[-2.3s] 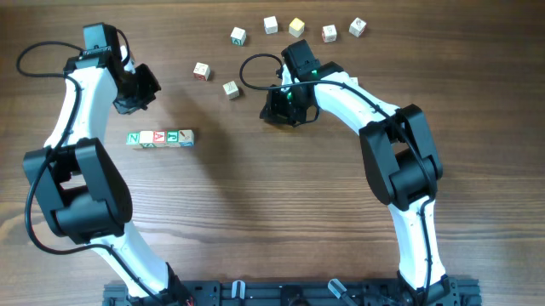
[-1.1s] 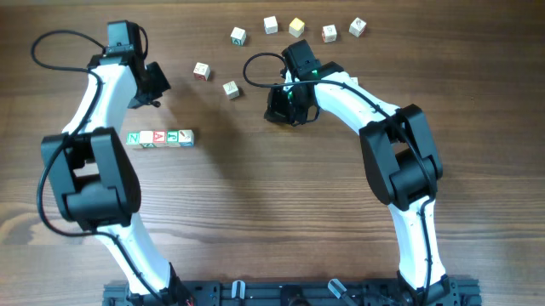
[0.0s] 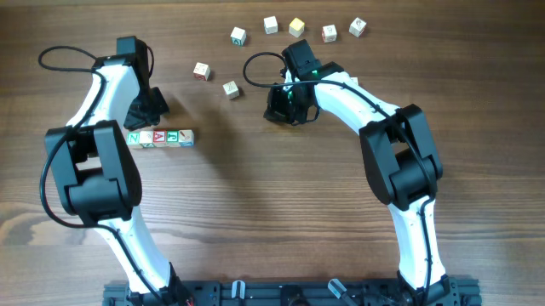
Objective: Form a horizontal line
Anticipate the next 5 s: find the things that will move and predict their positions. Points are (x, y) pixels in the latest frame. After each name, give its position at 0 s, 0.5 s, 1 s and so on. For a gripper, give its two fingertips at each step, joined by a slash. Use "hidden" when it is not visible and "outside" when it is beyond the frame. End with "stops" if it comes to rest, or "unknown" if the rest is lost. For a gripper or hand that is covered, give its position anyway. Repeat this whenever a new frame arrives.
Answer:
robot's left gripper: (150, 123)/(150, 123) (150, 127)/(150, 127) (150, 126)/(150, 126) (151, 116)/(151, 116) (160, 111)/(160, 111) (106, 138)/(106, 138) (116, 137)/(116, 137) (125, 136)/(125, 136) stops

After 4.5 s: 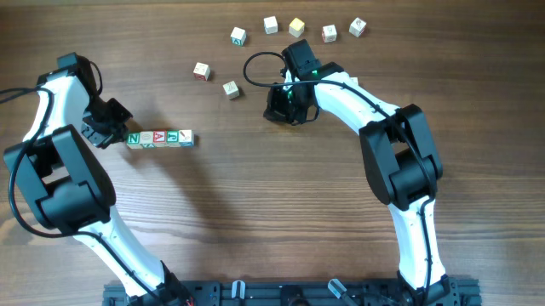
robot's left gripper: (126, 138)/(126, 138) (127, 137)/(127, 137) (99, 141)/(99, 141) (125, 80)/(125, 80) (139, 77)/(139, 77) (167, 86)/(167, 86) (170, 104)/(170, 103) (160, 111)/(160, 111) (161, 120)/(161, 120) (161, 125)/(161, 125) (161, 126)/(161, 126)

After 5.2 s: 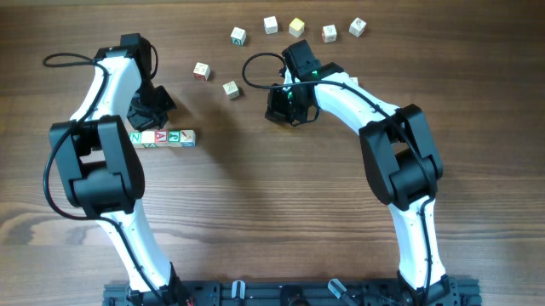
robot's left gripper: (161, 126)/(161, 126) (161, 127)/(161, 127) (161, 124)/(161, 124) (161, 122)/(161, 122) (144, 123)/(144, 123) (138, 121)/(138, 121) (138, 121)/(138, 121) (143, 119)/(143, 119) (145, 123)/(145, 123) stops

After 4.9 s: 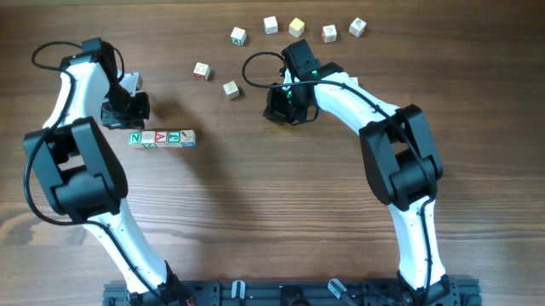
robot's left gripper: (144, 126)/(144, 126) (144, 127)/(144, 127) (144, 128)/(144, 128) (144, 126)/(144, 126) (115, 127)/(115, 127) (121, 136)/(121, 136) (127, 137)/(127, 137) (128, 138)/(128, 138) (129, 137)/(129, 137) (121, 142)/(121, 142) (120, 112)/(141, 100)
robot's right gripper: (267, 115)/(271, 117) (267, 115)/(271, 117) (267, 115)/(271, 117) (267, 115)/(271, 117) (267, 115)/(271, 117) (267, 115)/(271, 117) (267, 115)/(271, 117) (267, 115)/(271, 117) (267, 115)/(271, 117) (271, 115)/(271, 115) (295, 123)/(316, 124)

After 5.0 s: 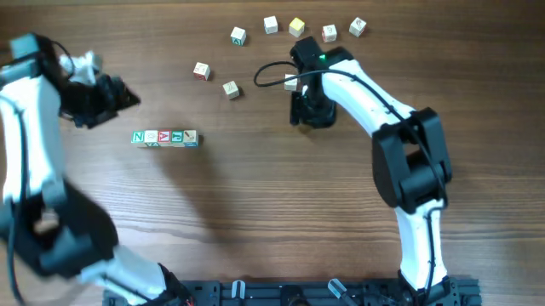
robot's left gripper: (120, 112)/(141, 100) (81, 99)/(135, 99) (90, 99)/(137, 94) (92, 93)/(136, 86) (78, 138)/(145, 146) (82, 165)/(152, 173) stops
robot's right gripper: (295, 123)/(316, 124) (339, 67)/(393, 68) (338, 83)/(390, 83) (322, 93)/(359, 92) (349, 80)/(404, 80) (365, 82)/(423, 83) (365, 82)/(423, 84) (400, 90)/(464, 95) (431, 116)/(500, 122) (451, 99)/(519, 102) (423, 141)/(480, 138)

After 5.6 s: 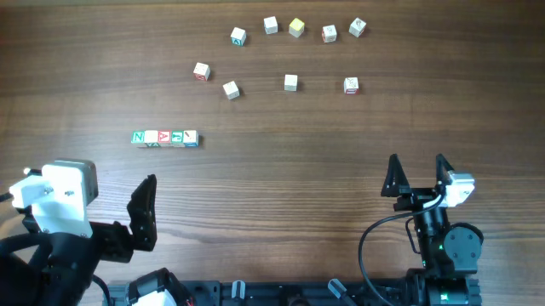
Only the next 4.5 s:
robot's left gripper: (81, 165)/(151, 173) (81, 165)/(151, 173) (113, 176)/(176, 194) (155, 193)/(204, 211) (159, 161)/(204, 172) (136, 166)/(177, 159) (138, 164)/(181, 159) stops

